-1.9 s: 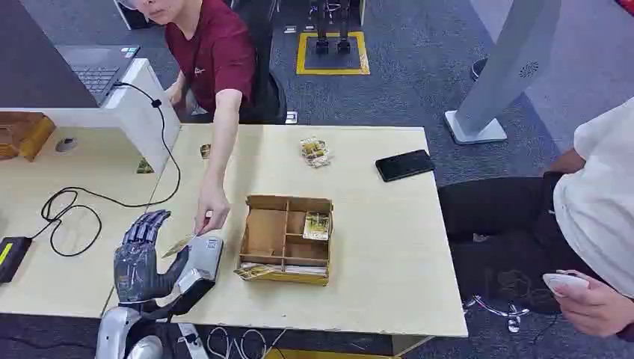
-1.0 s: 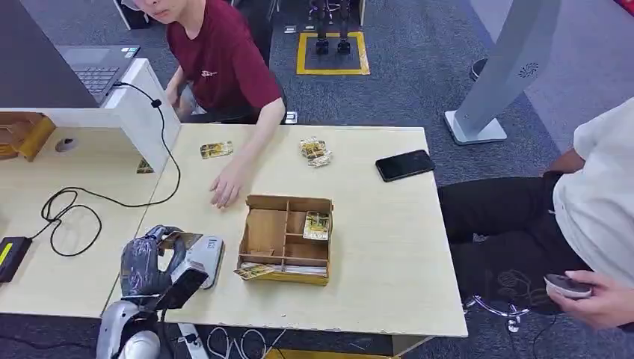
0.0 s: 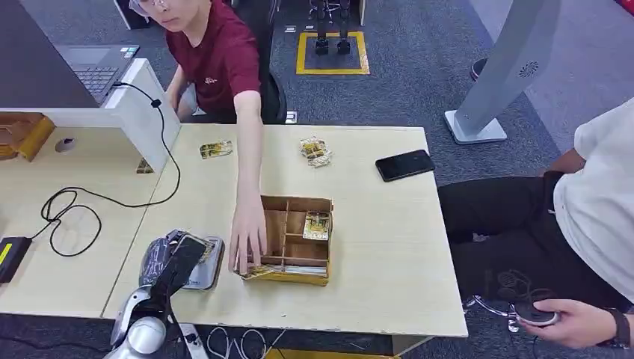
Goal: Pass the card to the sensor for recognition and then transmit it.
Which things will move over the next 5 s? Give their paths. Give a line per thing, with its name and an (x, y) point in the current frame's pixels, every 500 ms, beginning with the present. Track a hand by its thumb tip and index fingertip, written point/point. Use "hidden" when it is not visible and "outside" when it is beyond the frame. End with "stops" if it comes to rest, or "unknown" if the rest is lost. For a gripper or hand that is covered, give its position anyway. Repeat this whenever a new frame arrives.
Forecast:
yellow printed card: (196, 247) (197, 251) (191, 250) (179, 247) (181, 242) (182, 222) (175, 198) (183, 177) (197, 168) (210, 159) (221, 152)
yellow printed card: (255, 271) (259, 266) (261, 261) stops
yellow printed card: (216, 150) (216, 150) (216, 150) (218, 151) (222, 153) (225, 154) stops
white handheld controller: (536, 314) (529, 326) (524, 334) (538, 320) (565, 286) (563, 258) (536, 242) (516, 241) hidden hidden (598, 206)
five-fingered robot hand: (185, 247)/(182, 235) (183, 248)/(180, 236) (180, 248)/(177, 237) (174, 248)/(171, 238) (174, 242)/(169, 232) (172, 221)/(164, 212) (169, 199)/(163, 190) (181, 179)/(182, 173) (212, 207)/(206, 180) (244, 235)/(230, 188) (275, 270)/(267, 210)
middle human hand: (232, 266)/(243, 275) (244, 258)/(254, 273) (236, 214)/(243, 229) (212, 152)/(212, 162) (212, 147)/(211, 156) (214, 147)/(214, 157) (206, 156)/(207, 167) (185, 168)/(186, 178) (198, 162)/(198, 172) (210, 157)/(209, 166) (220, 153)/(219, 162)
human hand on the right: (535, 304)/(519, 322) (526, 316)/(514, 335) (521, 324)/(510, 344) (535, 310)/(520, 329) (561, 272)/(543, 292) (555, 249)/(541, 265) (524, 243)/(516, 253) (505, 242)/(499, 254) (533, 224)/(530, 237) (561, 205)/(562, 221) (580, 193)/(582, 210)

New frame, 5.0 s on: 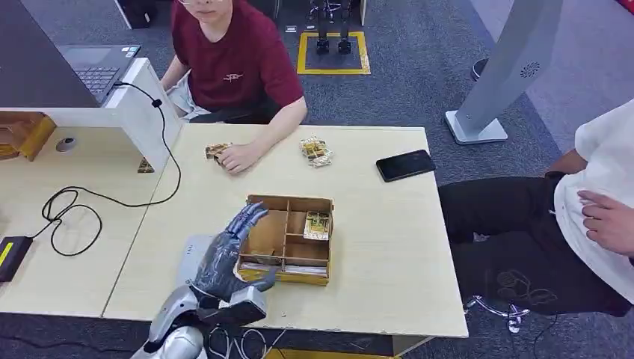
white handheld controller: (598, 206) (568, 215) (560, 218) (555, 223) (552, 224) (547, 228) (542, 234) (541, 237) (542, 238) (545, 239) (562, 228)
five-fingered robot hand: (275, 270)/(267, 210) (292, 314)/(304, 257) (283, 312)/(303, 267) (282, 314)/(302, 268) (278, 299)/(291, 249) (276, 291)/(285, 240) (274, 288)/(282, 237) (271, 286)/(276, 234) (269, 285)/(273, 232) (266, 272)/(270, 254) (264, 270)/(266, 261)
middle human hand: (220, 153)/(219, 162) (219, 154)/(217, 162) (218, 154)/(216, 162) (218, 154)/(216, 162) (236, 177)/(236, 185) (242, 195)/(247, 198) (242, 200)/(249, 202) (242, 195)/(247, 200) stops
human hand on the right: (580, 193)/(582, 210) (550, 208)/(557, 223) (539, 214)/(546, 230) (536, 221)/(544, 236) (532, 222)/(542, 237) (528, 227)/(538, 240) (522, 233)/(533, 246) (521, 238)/(532, 250) (524, 240)/(534, 252) (527, 240)/(537, 253) (545, 230)/(551, 242)

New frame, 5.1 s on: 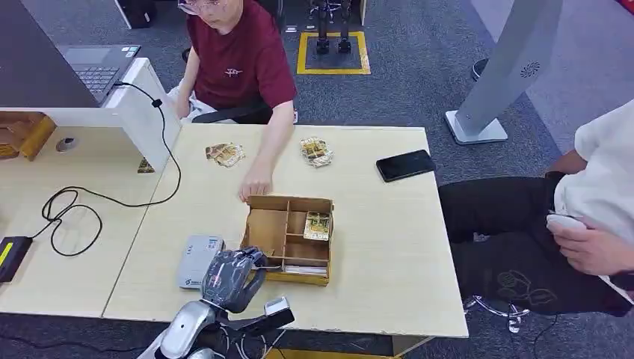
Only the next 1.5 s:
yellow printed card: (263, 267) (255, 245) (246, 223) (239, 205)
white handheld controller: (567, 225) (562, 220) (557, 214) (553, 210)
five-fingered robot hand: (263, 271)/(266, 261) (253, 249)/(254, 240) (242, 227)/(243, 218) (233, 209)/(234, 201)
middle human hand: (240, 194)/(244, 200) (243, 184)/(245, 190) (246, 175)/(247, 181) (249, 167)/(248, 173)
human hand on the right: (550, 228)/(555, 239) (552, 217)/(547, 229) (555, 207)/(538, 220) (557, 198)/(532, 212)

